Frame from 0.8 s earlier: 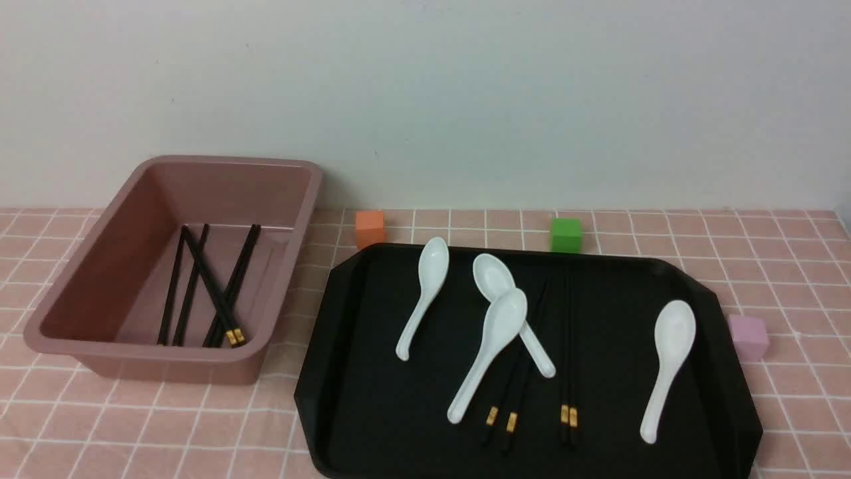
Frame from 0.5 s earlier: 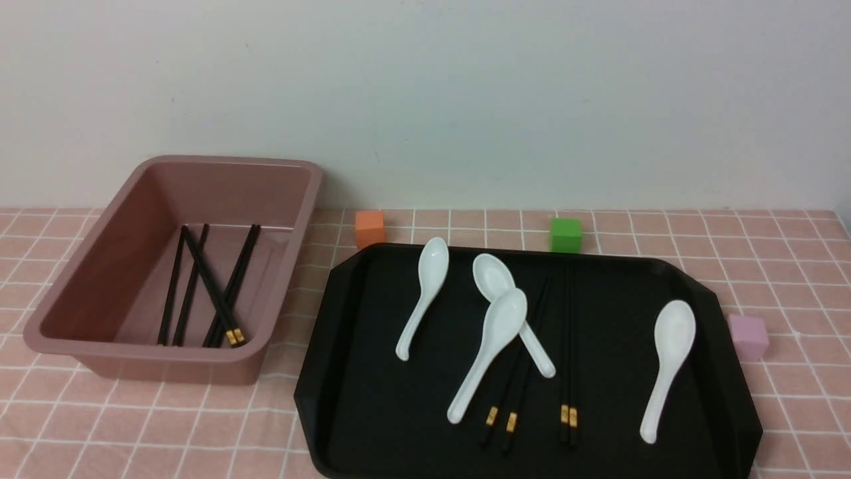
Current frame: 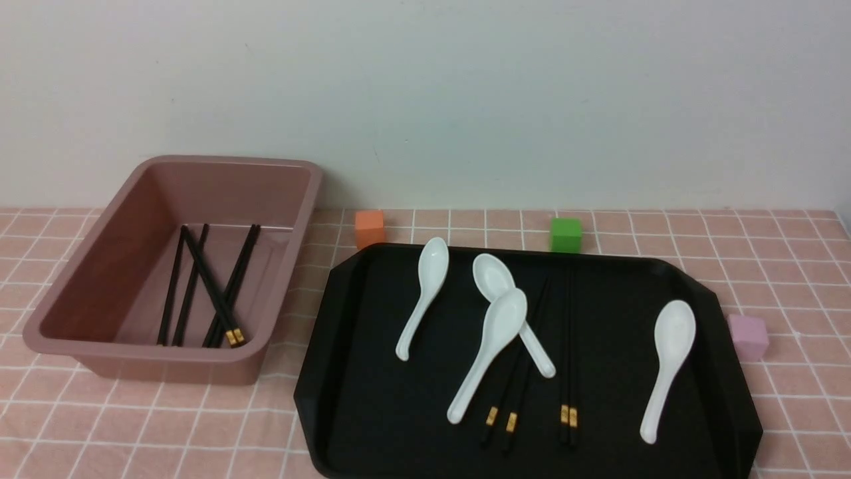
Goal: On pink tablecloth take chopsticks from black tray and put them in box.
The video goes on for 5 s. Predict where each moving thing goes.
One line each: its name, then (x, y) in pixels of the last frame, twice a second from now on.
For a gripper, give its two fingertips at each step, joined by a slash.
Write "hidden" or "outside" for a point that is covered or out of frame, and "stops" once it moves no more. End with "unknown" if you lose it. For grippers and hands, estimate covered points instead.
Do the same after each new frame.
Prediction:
black chopstick pair with gold bands: (569, 357) (569, 357) (569, 357) (569, 357) (569, 357) (569, 357) (569, 357) (569, 357) (577, 361) (596, 324) (390, 222)
robot's right gripper: outside outside outside (822, 413)/outside (623, 422)/(673, 416) (534, 419)/(587, 411) (546, 408)/(597, 408) (544, 414)/(589, 414) (565, 414)/(581, 413) (617, 399)/(635, 397) (419, 265)/(437, 263)

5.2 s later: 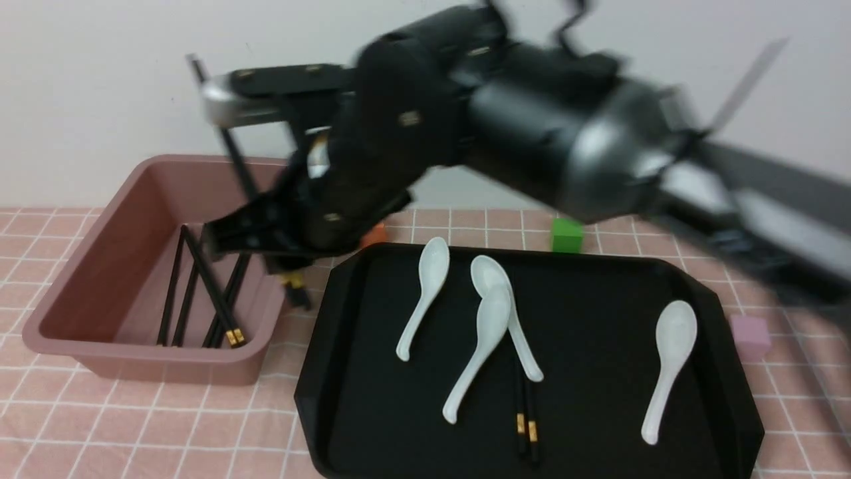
black chopstick pair with gold bands: (250, 182) (201, 185) (226, 266) (221, 282) stops
black chopstick pair with gold bands: (213, 289) (213, 289) (202, 290) (187, 289) stops
robot's right gripper: (275, 260)/(294, 255) (222, 255)/(238, 250) (217, 248)/(268, 235) (280, 101)/(297, 97) (747, 295)/(748, 294) outside outside outside outside outside outside

